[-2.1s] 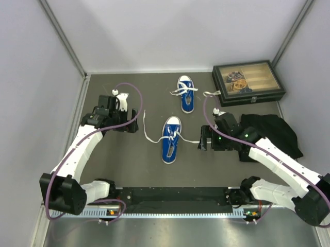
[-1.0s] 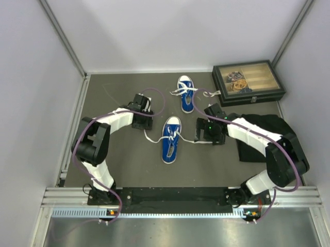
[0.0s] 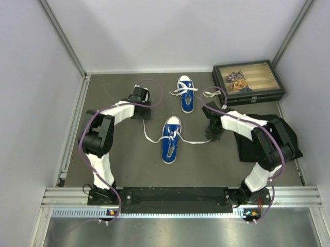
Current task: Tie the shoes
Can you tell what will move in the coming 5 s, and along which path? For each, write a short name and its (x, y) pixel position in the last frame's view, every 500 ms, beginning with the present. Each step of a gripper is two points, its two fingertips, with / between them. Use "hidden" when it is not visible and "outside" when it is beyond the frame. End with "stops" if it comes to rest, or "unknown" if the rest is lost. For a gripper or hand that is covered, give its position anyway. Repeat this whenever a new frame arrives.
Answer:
white shoelace: (171, 135) (170, 134) (165, 127) (155, 132) (154, 138) (155, 133) (156, 129) stops
robot's left gripper: (139, 118)/(148, 118) (143, 117)/(143, 117) (134, 109)/(134, 109) (138, 138)/(138, 138) (141, 144)/(141, 144) (153, 99)/(153, 99) (158, 95)/(158, 95) (139, 101)/(144, 103) (135, 133)/(135, 138) (142, 137)/(142, 142) (142, 145)/(142, 145)
robot's right gripper: (211, 139)/(212, 140) (209, 131)/(209, 131) (179, 102)/(179, 102) (138, 118)/(138, 118) (131, 124)/(145, 123) (168, 112)/(182, 111) (181, 131)/(196, 129) (180, 132)/(196, 130) (173, 129)/(188, 127) (175, 127)/(189, 126) (179, 128)/(190, 126)

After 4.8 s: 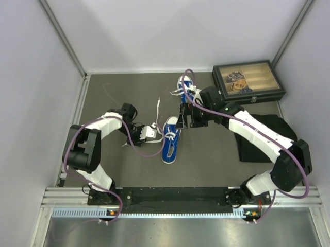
white shoelace: (156, 130) (156, 130) (156, 130) (160, 130) (163, 131) (164, 131) (164, 131) (164, 131) (165, 130) stops
robot's left gripper: (142, 143)/(141, 146) (144, 145)/(144, 145) (144, 139)/(144, 142) (150, 140)/(150, 140) (162, 138)/(162, 138) (163, 136)/(163, 136) (163, 137)/(163, 137) (162, 137)/(162, 137) (164, 136)/(164, 136) (168, 133)/(168, 133) (173, 134)/(173, 134)
robot's right gripper: (176, 127)/(190, 125) (178, 128)/(188, 127) (178, 128)/(188, 127) (175, 129)/(183, 127) (171, 128)/(177, 128) (169, 129)/(175, 128) (168, 130)/(173, 129) stops

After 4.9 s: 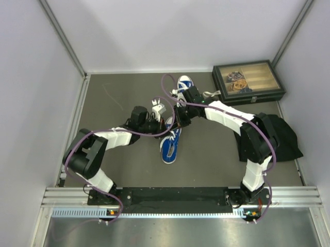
robot's left gripper: (172, 134)/(172, 134) (174, 134)/(174, 134) (174, 133)/(174, 133) (174, 131)/(174, 131) (174, 131)/(174, 131) (174, 131)/(174, 131) (175, 131)/(175, 132) (172, 131)/(174, 134) (157, 128)/(159, 131) (150, 113)/(154, 115) (157, 113)/(162, 115)
robot's right gripper: (171, 129)/(171, 129) (171, 129)/(171, 129) (171, 128)/(173, 128) (176, 124)/(177, 125) (175, 128)/(176, 129) (171, 127)/(173, 128) (172, 129)/(172, 129) (174, 129)/(174, 129) (175, 125)/(175, 125) (178, 123)/(178, 123) (178, 123)/(178, 123)

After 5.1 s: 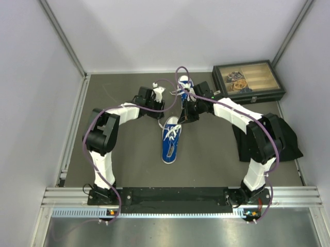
white shoelace: (168, 127) (168, 127) (168, 128) (165, 130) (163, 133) (162, 133) (162, 134) (162, 134) (164, 132) (165, 131) (162, 134)
robot's left gripper: (159, 114)/(163, 116) (156, 112)/(160, 114) (158, 113)/(158, 113) (135, 123)/(135, 123) (134, 134)/(134, 134) (139, 127)/(139, 127) (141, 128)/(141, 128) (142, 128)/(142, 128) (140, 128)/(140, 128) (139, 126)/(139, 126) (151, 140)/(151, 140)
robot's right gripper: (178, 123)/(178, 123) (178, 123)/(178, 123) (179, 123)/(179, 123) (183, 122)/(183, 122) (189, 116)/(189, 116) (183, 114)/(184, 114) (176, 120)/(185, 121) (181, 123)/(181, 123) (188, 117)/(188, 117) (184, 116)/(184, 116) (152, 114)/(152, 114)

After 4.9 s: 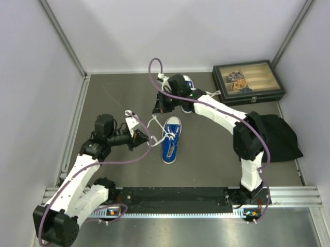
white shoelace: (162, 133) (165, 135) (173, 139) (173, 139) (173, 139) (173, 139) (170, 138) (167, 136) (167, 135) (167, 136) (167, 137)
robot's left gripper: (150, 139)/(150, 139) (167, 144)/(167, 144) (191, 133)/(191, 135) (151, 110)/(155, 116) (149, 125)/(152, 129) (154, 128)/(158, 132) (149, 130)/(149, 130) (138, 131)/(138, 131) (137, 131)/(137, 131) (141, 129)/(144, 132) (142, 113)/(149, 125)
robot's right gripper: (153, 113)/(153, 113) (164, 108)/(176, 110) (198, 108)/(213, 108) (192, 128)/(205, 123) (179, 151)/(186, 143) (184, 150)/(185, 148) (185, 148)/(185, 148) (188, 143)/(188, 143) (197, 133)/(197, 133) (194, 141)/(194, 141) (184, 143)/(190, 138)

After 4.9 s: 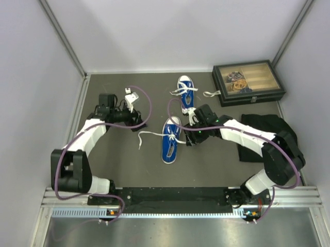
robot's left gripper: (141, 116)/(148, 125) (145, 116)/(150, 128) (147, 123)/(147, 136) (156, 133)/(155, 137) (157, 132)/(157, 134) (159, 133)/(159, 133) (165, 136)/(165, 136) (165, 138)/(165, 138) stops
robot's right gripper: (187, 144)/(194, 140) (183, 142)/(183, 142) (184, 143)/(184, 143) (186, 139)/(186, 139) (186, 140)/(186, 140) (188, 137)/(188, 137) (189, 136)/(189, 136) (194, 134)/(203, 133) (191, 137)/(201, 137) (196, 142)/(197, 142) (186, 106)/(186, 106)

